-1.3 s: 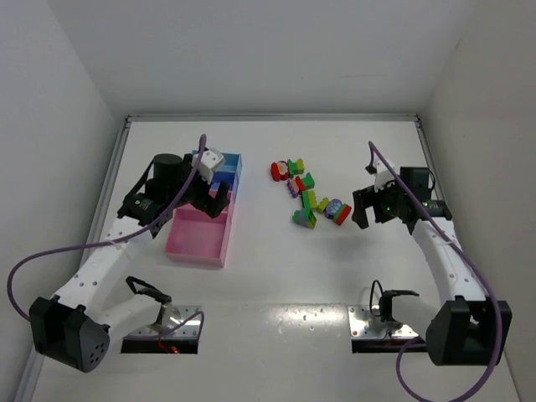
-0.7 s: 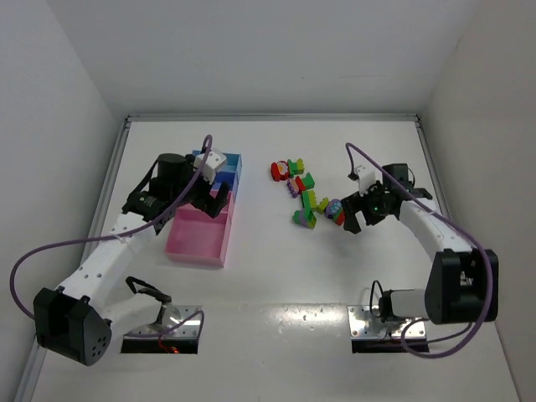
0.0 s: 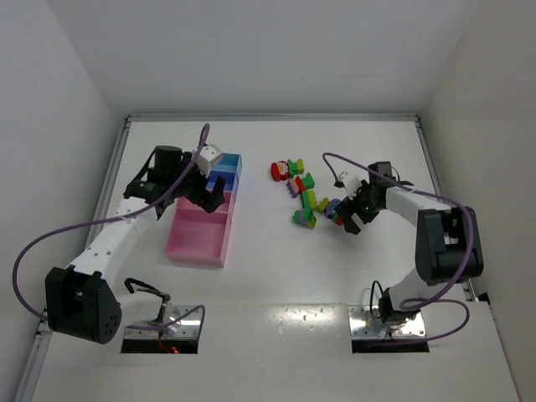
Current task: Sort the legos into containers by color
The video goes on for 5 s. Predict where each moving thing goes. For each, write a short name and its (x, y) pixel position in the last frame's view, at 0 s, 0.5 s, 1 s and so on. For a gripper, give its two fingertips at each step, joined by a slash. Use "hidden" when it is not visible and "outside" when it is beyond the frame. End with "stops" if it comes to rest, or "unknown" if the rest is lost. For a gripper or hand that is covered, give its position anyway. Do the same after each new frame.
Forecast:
purple rounded brick with blue print: (332, 209) (332, 209) (332, 209) (332, 209) (332, 209) (331, 190) (320, 183) (311, 181) (302, 181) (304, 186) (303, 190)
small lime brick: (322, 204) (322, 204) (322, 204) (322, 204) (322, 205) (320, 185) (307, 181) (298, 185) (291, 197) (295, 236) (304, 239)
robot's left gripper: (204, 182)/(224, 199) (204, 181)/(225, 198) (203, 182)/(224, 198) (203, 182)/(223, 198) (203, 182)/(223, 198) (219, 189)/(234, 204) (249, 190)/(255, 199) (270, 176)/(279, 185) (286, 176)/(294, 184) (283, 180)/(292, 190) (284, 187)/(293, 196)
robot's right gripper: (346, 230)/(363, 211) (340, 225)/(354, 206) (335, 222)/(348, 204) (336, 224)/(349, 206) (339, 223)/(348, 210) (339, 212)/(348, 197) (323, 201)/(331, 183) (312, 199)/(319, 182) (310, 200)/(316, 182) (311, 201)/(318, 183) (313, 208)/(320, 189)

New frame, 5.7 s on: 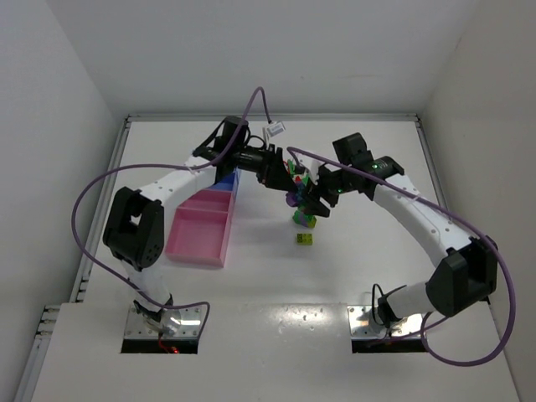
purple rounded brick with blue print: (295, 197) (293, 195) (264, 182) (217, 163) (205, 172) (204, 180) (205, 185) (205, 185) (205, 185) hidden hidden
flat green brick: hidden hidden hidden hidden hidden hidden hidden (288, 183) (281, 186) (278, 187) (273, 184)
robot's left gripper: (292, 183)/(299, 190) (296, 187)/(299, 190) (265, 174)/(269, 175) (211, 154)/(221, 154) (195, 164)/(205, 163) (193, 173)/(209, 172) (216, 160)/(236, 162) (262, 179)/(271, 184) (271, 179)/(279, 184) (276, 184)/(282, 187) (275, 181)/(279, 183)
robot's right gripper: (305, 211)/(310, 192) (305, 209)/(310, 190) (319, 210)/(326, 190) (323, 204)/(332, 185) (322, 204)/(331, 185) (321, 205)/(330, 186) (314, 205)/(322, 185) (287, 195)/(293, 176) (281, 199)/(286, 180) stops

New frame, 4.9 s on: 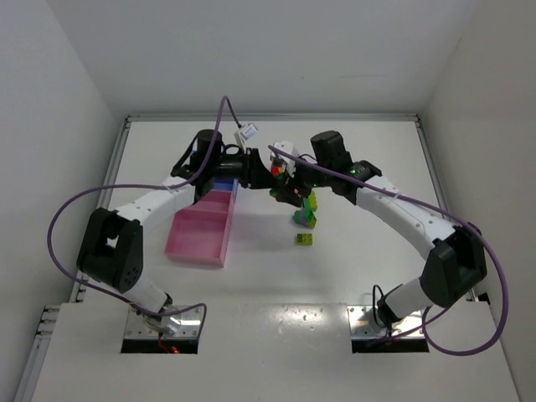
flat green brick: (277, 186) (250, 175) (213, 201) (195, 242) (203, 242) stops
red rectangular brick: hidden (298, 201) (294, 195) (284, 189) (267, 180) (234, 190) (216, 195) hidden (214, 204) stops
robot's left gripper: (276, 181)/(280, 183) (243, 162)/(247, 164) (209, 192)/(215, 198) (190, 237)/(196, 248) (176, 217)/(188, 231) (141, 180)/(162, 183) (140, 182)/(161, 184) (141, 183)/(160, 184) (162, 180)/(178, 187) (176, 170)/(191, 178) (173, 167)/(190, 176)
robot's right gripper: (278, 197)/(284, 177) (294, 209)/(301, 190) (293, 205)/(301, 186) (282, 198)/(289, 181) (268, 188)/(276, 173) (224, 202)/(230, 186) (214, 200)/(221, 185) (212, 204)/(221, 185) (247, 200)/(257, 178) (318, 260)/(319, 237) (311, 252)/(310, 228)

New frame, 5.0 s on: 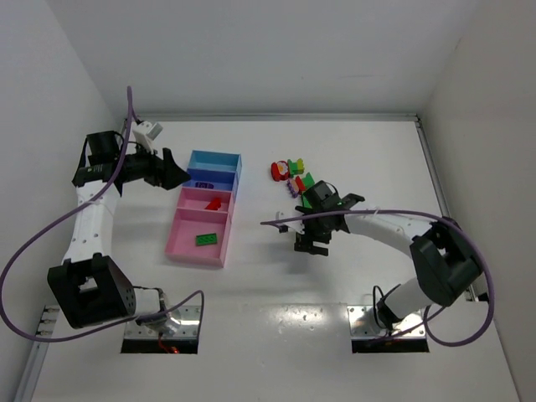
small lime brick: hidden hidden (292, 229) hidden (228, 150) (224, 152) hidden (230, 168) stops
robot's left gripper: (173, 168)/(190, 176) (173, 167)/(190, 175) (172, 170)/(190, 178) (155, 170)/(173, 172) (159, 169)/(175, 169) (161, 172)/(176, 171) (160, 172)/(175, 171) (193, 165)/(208, 172) (198, 166)/(213, 173) stops
robot's right gripper: (311, 253)/(311, 228) (305, 251)/(305, 229) (303, 245)/(303, 237) (249, 146)/(253, 138) (232, 162)/(237, 157) (223, 154)/(228, 149) (217, 166)/(229, 154) (279, 150)/(293, 135) (303, 168)/(309, 155) (299, 169)/(301, 152) (295, 172)/(296, 154)

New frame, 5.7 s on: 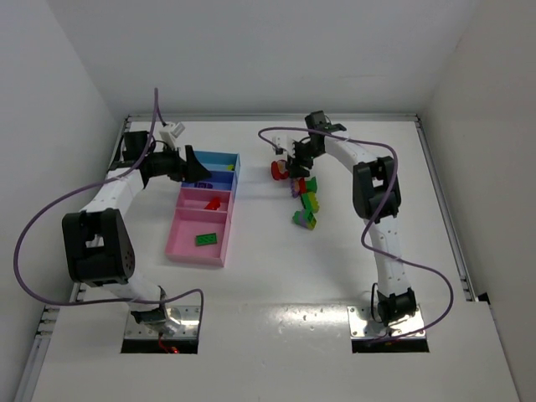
red flower-print piece: (283, 169) (295, 198) (278, 188) (271, 194) (269, 198) (268, 205) (263, 199) (262, 201) (262, 204) (271, 215) (274, 217)
red curved brick: (275, 171) (287, 200) (269, 188) (261, 195) (259, 199) (259, 206) (254, 201) (253, 203) (253, 206) (261, 216) (264, 218)
short green and lime brick stack: hidden hidden (290, 186) (284, 193) (281, 195) hidden hidden (330, 226) stops
purple, red and green brick stack: (303, 187) (319, 218) (322, 220) (322, 220) (322, 220) (322, 220) hidden hidden (322, 219) stops
long green and lime brick stack: (310, 202) (337, 233) stops
green, lilac and lime brick stack: (305, 219) (301, 229) (301, 229) (301, 229) (301, 229) (302, 230) (305, 238) stops
robot's left gripper: (197, 170)/(211, 174) (222, 189)/(231, 196) (252, 201)/(256, 207) (257, 197)/(261, 199) (260, 197)/(262, 197) (258, 202)/(259, 203) (252, 196)/(254, 198) (251, 197)/(253, 200) (251, 200)/(253, 204) (261, 209)/(261, 213) (264, 211)/(264, 215)
robot's right gripper: (292, 177)/(292, 163) (307, 207)/(307, 191) (285, 200)/(287, 182) (281, 204)/(282, 185) (280, 205)/(282, 186) (298, 210)/(301, 193) (314, 234)/(318, 218) (317, 237)/(323, 217) (296, 216)/(300, 193) (282, 218)/(282, 202) (273, 219)/(272, 208)

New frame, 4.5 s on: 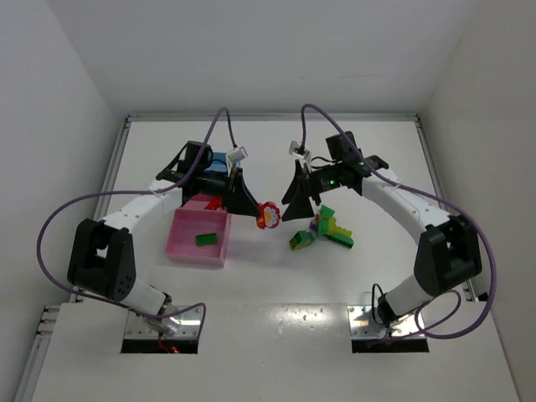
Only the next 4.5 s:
red flower-print piece: (271, 215) (274, 217) (280, 216) (269, 207) (253, 196) (237, 185) (220, 187) (202, 195) (198, 199) (198, 202)
red curved brick: (261, 216) (264, 218) (249, 210) (232, 206) (215, 205) (197, 204) (199, 204) (199, 204) (196, 204) (193, 203)
robot's left gripper: (261, 210)/(261, 214) (265, 211)/(265, 215) (257, 210)/(258, 215) (206, 188)/(214, 191) (188, 191)/(198, 192) (184, 194)/(197, 195) (160, 180)/(183, 179) (149, 178)/(171, 174) (149, 181)/(171, 177) (157, 181)/(178, 180)
robot's right gripper: (281, 218)/(281, 202) (272, 219)/(271, 208) (274, 216)/(274, 210) (277, 202)/(278, 196) (244, 189)/(248, 183) (234, 182)/(238, 176) (215, 186)/(219, 179) (198, 195)/(203, 188) (191, 193)/(196, 185) (200, 194)/(210, 177)

